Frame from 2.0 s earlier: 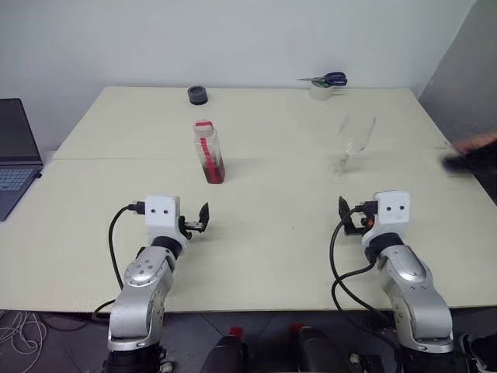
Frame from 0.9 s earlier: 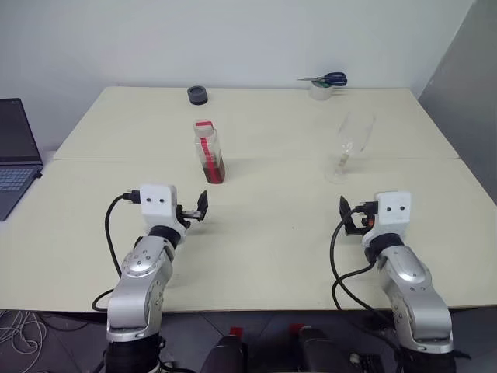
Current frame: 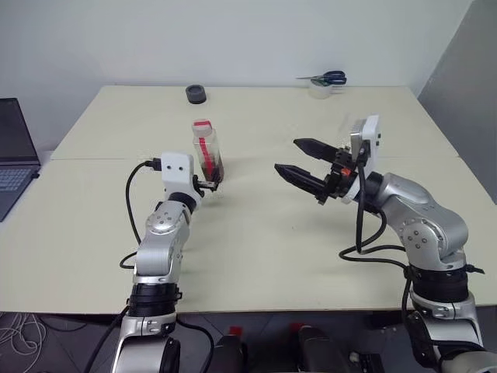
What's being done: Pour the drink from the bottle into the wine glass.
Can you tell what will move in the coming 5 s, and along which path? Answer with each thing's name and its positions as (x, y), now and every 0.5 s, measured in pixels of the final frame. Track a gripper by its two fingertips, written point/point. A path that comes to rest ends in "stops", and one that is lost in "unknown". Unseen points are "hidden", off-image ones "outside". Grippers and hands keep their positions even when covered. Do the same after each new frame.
clear bottle with red tape and amber drink: (210, 154) (210, 154) (210, 154) (210, 154) (209, 154) (222, 160) (255, 173) (271, 180) (272, 182) (273, 183) (261, 180)
white bottle cap with red stripe: (203, 127) (203, 127) (203, 127) (203, 127) (202, 127) (215, 132) (255, 144) (274, 151) (275, 153) (276, 154) (260, 141)
left gripper: (178, 166)/(217, 166) (183, 156)/(222, 156) (188, 146)/(226, 146) (186, 138)/(224, 138) (187, 137)/(220, 137) (207, 142)/(231, 145) (247, 156)/(268, 164) (266, 162)/(286, 175) (268, 164)/(287, 177) (269, 165)/(288, 179) (274, 157)/(286, 175)
right gripper: (274, 166)/(294, 141) (273, 162)/(294, 138) (272, 159)/(294, 136) (273, 158)/(296, 136) (273, 157)/(297, 135) (269, 153)/(294, 132) (257, 147)/(285, 125) (253, 147)/(279, 128) (258, 153)/(277, 138) (260, 156)/(275, 144) (245, 150)/(248, 127)

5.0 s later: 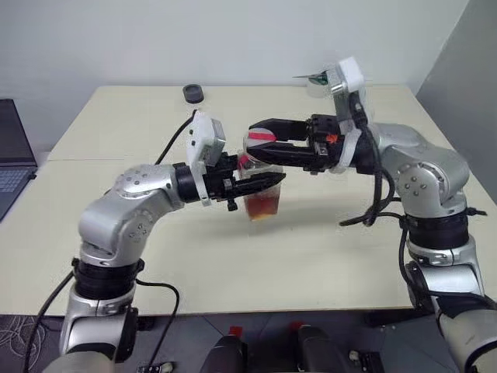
clear bottle with red tape and amber drink: (261, 180) (256, 186) (258, 177) (264, 170) (261, 180) (269, 189) (263, 176) (265, 174) (262, 183) (266, 190) (266, 189)
left gripper: (274, 157)/(286, 175) (271, 161)/(281, 181) (268, 153)/(281, 170) (267, 148)/(286, 163) (273, 156)/(286, 174) (289, 166)/(298, 188) (276, 154)/(287, 173) (273, 152)/(288, 169) (276, 159)/(288, 178) (285, 168)/(294, 190) (285, 167)/(294, 190)
right gripper: (245, 150)/(248, 127) (270, 167)/(276, 134) (258, 153)/(270, 127) (242, 135)/(258, 119) (239, 148)/(248, 128) (237, 162)/(232, 126) (267, 166)/(277, 130) (244, 146)/(264, 114) (244, 148)/(252, 128) (245, 157)/(242, 124) (263, 169)/(266, 129)

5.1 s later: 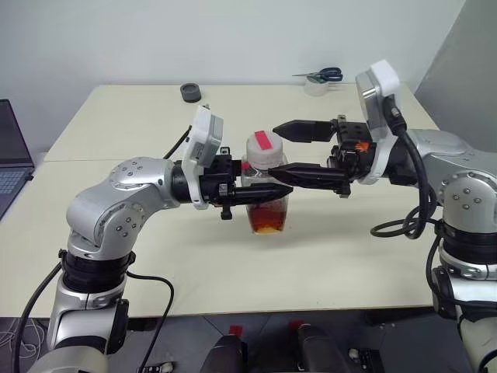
clear bottle with red tape and amber drink: (266, 188) (266, 186) (268, 185) (269, 183) stops
white bottle cap with red stripe: (264, 146) (268, 145) (273, 144) (277, 144) (275, 147) (273, 151) (267, 156) (269, 152) (271, 146) stops
right gripper: (267, 171)/(273, 130) (273, 161)/(280, 121) (280, 150)/(291, 112) (287, 141)/(299, 106) (280, 144)/(291, 107) (273, 146)/(283, 109) (260, 148)/(269, 110) (263, 141)/(273, 103) (260, 124)/(272, 89) (247, 122)/(259, 86) (241, 127)/(251, 88)

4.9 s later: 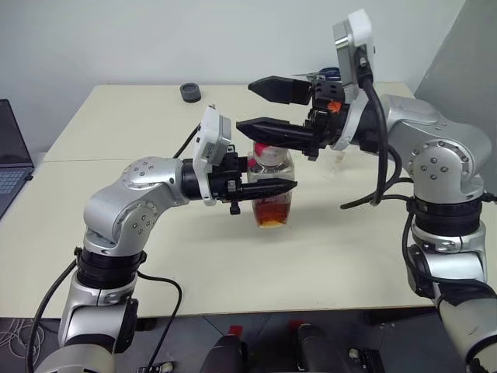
clear bottle with red tape and amber drink: (271, 182) (272, 183) (273, 183) (273, 184) (273, 184) (272, 183) (272, 186) (272, 186) (270, 183) (264, 175) (207, 136)
white bottle cap with red stripe: (270, 148) (271, 146) (273, 144) (273, 144) (272, 142) (282, 113) (346, 162) (377, 210) stops
left gripper: (288, 162)/(297, 183) (289, 163)/(298, 184) (290, 164)/(299, 185) (290, 164)/(299, 185) (289, 165)/(298, 186) (289, 165)/(298, 186) (288, 167)/(297, 189) (289, 167)/(298, 188) (286, 164)/(296, 184) (278, 156)/(289, 175) (200, 118)/(224, 123)
right gripper: (236, 124)/(248, 86) (261, 137)/(267, 95) (271, 159)/(274, 116) (264, 155)/(267, 122) (257, 151)/(261, 124) (267, 120)/(273, 97) (333, 162)/(343, 152) (362, 202)/(377, 197) (349, 199)/(378, 186) (333, 188)/(353, 158) (287, 169)/(301, 132)

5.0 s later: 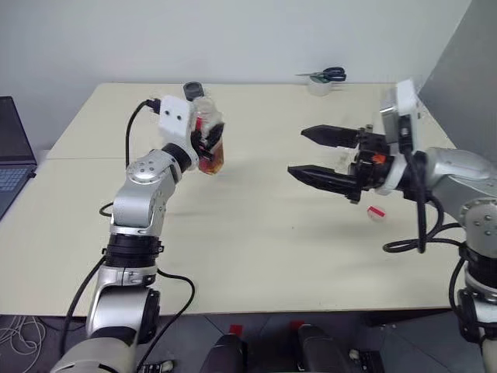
clear bottle with red tape and amber drink: (207, 136) (174, 161) (169, 162) (169, 162) (169, 162) (169, 162) (167, 163) (165, 164) (163, 164) (157, 166) (150, 168)
white bottle cap with red stripe: (376, 213) (376, 213) (376, 213) (376, 213) hidden hidden hidden hidden hidden hidden (361, 207)
clear wine glass: (350, 145) (350, 145) (350, 145) (350, 145) (350, 145) (350, 145) (348, 144) (345, 144) (343, 143) (326, 141) (290, 143)
left gripper: (200, 118)/(224, 123) (159, 145)/(184, 145) (152, 145)/(177, 145) (145, 149)/(188, 148) (146, 174)/(189, 174) (199, 183)/(230, 197) (214, 180)/(242, 200) (228, 176)/(253, 202) (231, 176)/(255, 204) (223, 179)/(248, 207) (206, 186)/(234, 210)
right gripper: (287, 169)/(301, 132) (265, 167)/(277, 129) (262, 165)/(276, 128) (262, 164)/(276, 127) (267, 185)/(286, 155) (307, 194)/(336, 183) (312, 178)/(344, 171) (317, 162)/(352, 159) (321, 156)/(348, 154) (313, 153)/(324, 151) (280, 155)/(290, 152)

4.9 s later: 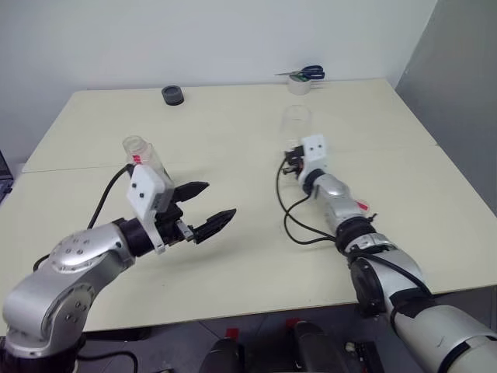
clear bottle with red tape and amber drink: (149, 169) (155, 167) (161, 165) (163, 164) (166, 163) (166, 163) (166, 163) (166, 163) (166, 163) (169, 163) (184, 135)
white bottle cap with red stripe: (360, 207) (364, 209) (368, 211) (370, 211) hidden (374, 212) (374, 212) (374, 212) (374, 212) (374, 212) hidden
clear wine glass: (295, 141) (267, 150) (239, 159) (241, 159) stops
left gripper: (210, 183)/(237, 209) (190, 194)/(222, 216) (170, 204)/(207, 222) (166, 196)/(202, 212) (134, 185)/(177, 189) (131, 175)/(175, 175) (135, 166)/(178, 166) (140, 157)/(182, 156) (152, 156)/(181, 155) (157, 155)/(182, 155) (179, 127)/(200, 132)
right gripper: (286, 152)/(295, 150) (259, 165)/(271, 160) (232, 177)/(246, 170) (244, 186)/(265, 169) (271, 204)/(283, 172) (275, 193)/(288, 159) (274, 186)/(289, 153) (274, 183)/(289, 151) (273, 179)/(290, 148) (273, 177)/(290, 146) (264, 155)/(288, 128)

